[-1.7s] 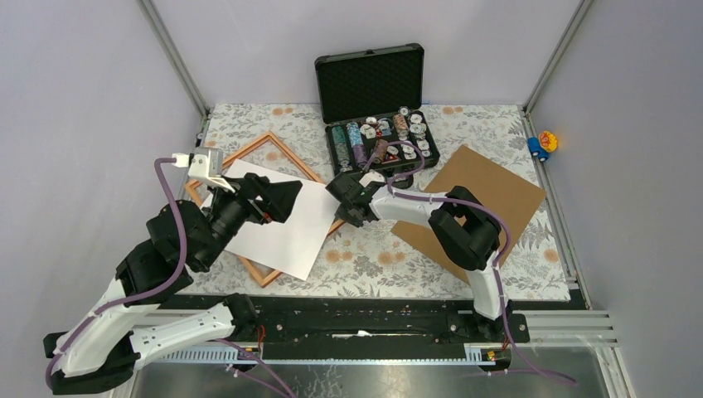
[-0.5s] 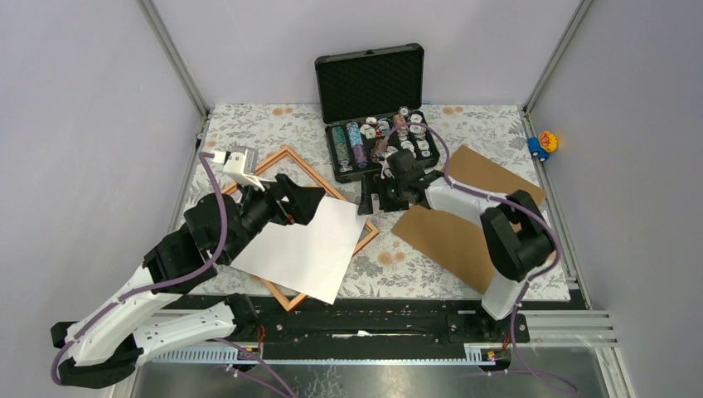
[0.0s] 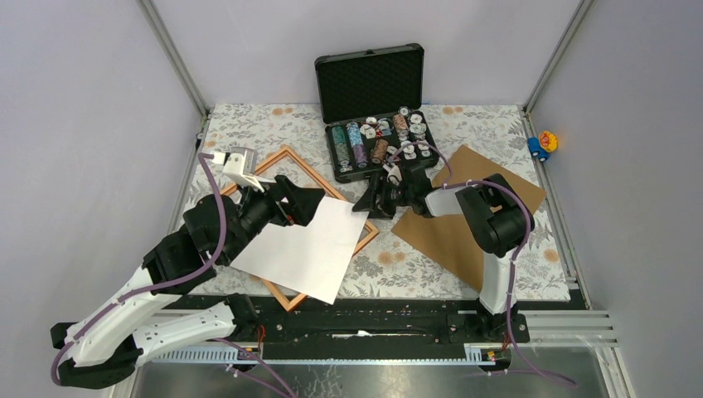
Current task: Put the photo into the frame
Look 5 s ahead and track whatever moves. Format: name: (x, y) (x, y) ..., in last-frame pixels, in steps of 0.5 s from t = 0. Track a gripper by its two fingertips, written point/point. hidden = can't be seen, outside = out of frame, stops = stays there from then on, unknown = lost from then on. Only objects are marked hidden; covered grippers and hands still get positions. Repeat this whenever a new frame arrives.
white photo sheet: (299, 237) (298, 237) (296, 238) (296, 231) (294, 223) (289, 222) (287, 221) stops
robot's right gripper: (353, 209)/(364, 215) (352, 206)/(361, 212) (353, 206)/(356, 208) (360, 213)/(360, 213) (356, 218)/(356, 218) (355, 220)/(355, 220) (350, 217)/(350, 217) (332, 219)/(342, 224) (340, 225)/(340, 225) (341, 224)/(341, 224) (335, 219)/(348, 225)

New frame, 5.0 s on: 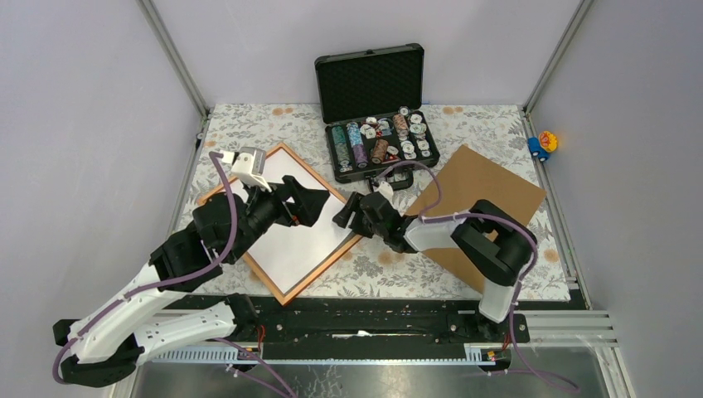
brown backing board: (471, 215) (471, 215) (471, 215) (471, 215) (472, 215) (476, 215) (480, 209) (475, 199) (459, 197) (455, 198) (453, 199)
robot's left gripper: (297, 186)/(328, 190) (309, 193)/(340, 198) (382, 231)/(410, 238) (401, 218)/(428, 224) (402, 207)/(429, 210) (413, 213)/(437, 212) (427, 198)/(447, 192) (441, 200)/(460, 193) (443, 215)/(463, 210) (423, 215)/(433, 214) (416, 214)/(426, 215)
robot's right gripper: (334, 218)/(351, 224) (396, 201)/(426, 203) (461, 217)/(486, 235) (493, 226)/(513, 251) (501, 234)/(516, 261) (499, 227)/(515, 253) (500, 228)/(517, 254) (490, 215)/(504, 239) (477, 217)/(491, 241) (475, 221)/(489, 245) (475, 217)/(490, 239)

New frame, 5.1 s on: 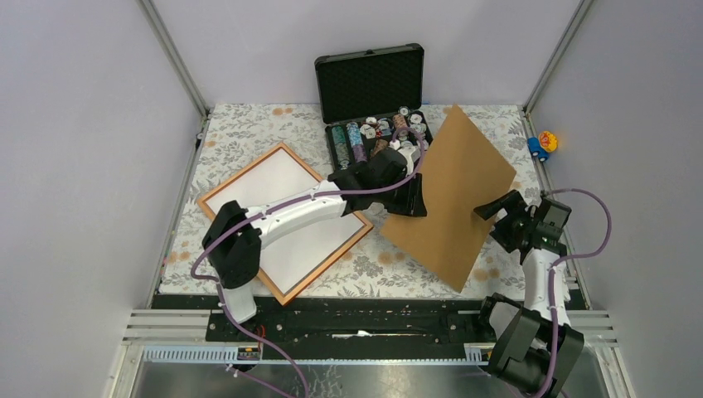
brown backing board: (453, 199) (455, 211) (460, 213) (445, 200) (393, 206) (388, 208) (407, 225) (424, 235) (441, 238) (458, 201) (432, 171)
robot's left gripper: (416, 211)/(426, 213) (409, 212)/(424, 213) (421, 217)/(421, 217) (416, 202)/(416, 202) (367, 170)/(367, 170) (364, 187)/(364, 187) (392, 212)/(392, 212) (414, 237)/(414, 237) (426, 248)/(438, 268) (375, 212)/(402, 244) (313, 173)/(342, 178)
robot's right gripper: (475, 209)/(490, 231) (468, 213)/(481, 235) (469, 211)/(483, 232) (480, 189)/(496, 208) (454, 184)/(472, 199) (412, 193)/(426, 213) (443, 157)/(455, 185) (460, 179)/(477, 205) (479, 216)/(484, 224) (510, 219)/(510, 219) (481, 153)/(481, 153)

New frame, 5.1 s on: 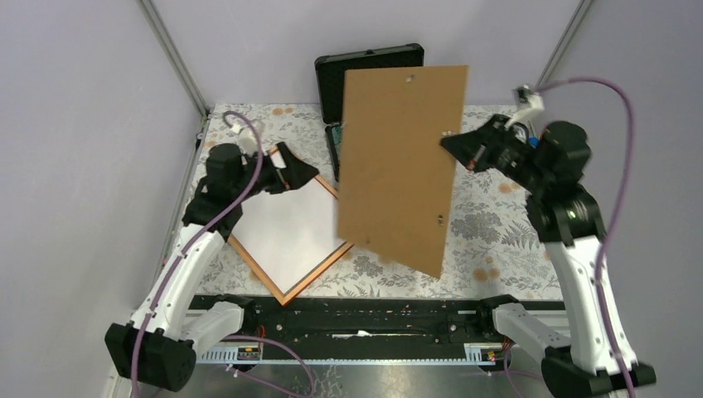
brown backing board: (400, 166) (363, 192) (365, 186) (364, 187) (364, 188) (363, 184) (333, 173) (296, 187) (282, 200) stops
robot's left gripper: (296, 174)/(318, 170) (290, 194)/(303, 185) (304, 199)/(305, 191) (305, 191)/(302, 188) (307, 191)/(306, 191) (309, 189)/(309, 189) (286, 175)/(286, 175) (258, 194)/(258, 194) (249, 209)/(249, 209) stops
robot's right gripper: (442, 139)/(442, 139) (404, 150)/(404, 150) (412, 143)/(412, 143) (412, 144)/(412, 144) (412, 145)/(412, 145) (413, 143)/(410, 150) (425, 138)/(425, 156) (432, 134)/(439, 150) (423, 139)/(430, 154) stops

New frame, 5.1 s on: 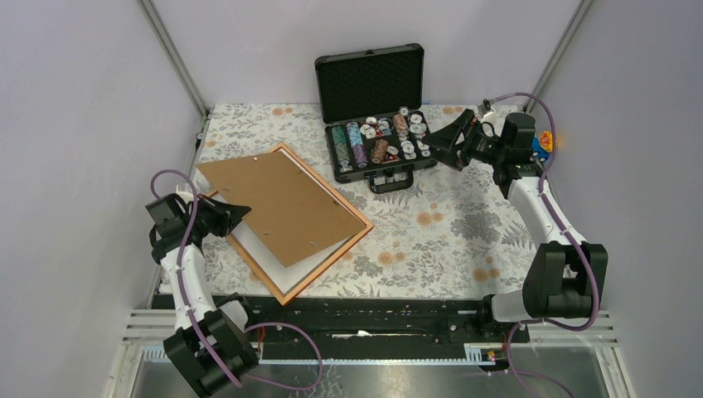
brown backing board: (281, 201) (281, 200) (281, 199) (282, 201) (283, 205) (284, 211) (285, 214) (286, 217) (286, 217) (286, 217) (292, 227)
robot's left gripper: (248, 208)/(248, 208) (248, 205)/(248, 205) (246, 201)/(246, 201) (248, 207)/(248, 207) (248, 209)/(248, 209) (228, 225)/(240, 199) (217, 227)/(231, 198) (238, 237)/(256, 211) (259, 210)/(283, 195) (263, 203)/(289, 193) (266, 203)/(292, 194)
robot's right gripper: (422, 140)/(430, 154) (421, 140)/(429, 155) (421, 141)/(429, 155) (416, 143)/(425, 157) (415, 143)/(423, 157) (414, 144)/(422, 157) (403, 154)/(415, 166) (350, 224)/(373, 228) (339, 254)/(358, 258) (329, 248)/(346, 252) (358, 242)/(365, 243)

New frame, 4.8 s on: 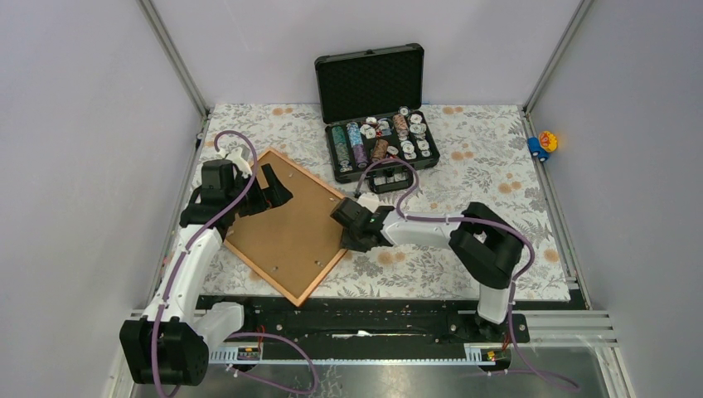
wooden picture frame: (285, 222) (307, 236) (313, 240) (313, 241) (312, 240) (311, 240) (312, 242) (312, 242) (311, 242) (313, 240) (319, 238)
brown backing board: (285, 222) (307, 236) (313, 240) (313, 241) (312, 240) (311, 240) (312, 242) (312, 242) (311, 242) (313, 240) (319, 238)
robot's right gripper: (346, 246)/(353, 247) (383, 231)/(389, 231) (380, 239)/(406, 243) (373, 258)/(397, 265) (376, 260)/(390, 264) (384, 261)/(388, 262) (373, 249)/(399, 246) (375, 240)/(399, 239) (381, 232)/(390, 232) (387, 229)/(391, 229) (388, 211)/(392, 210)

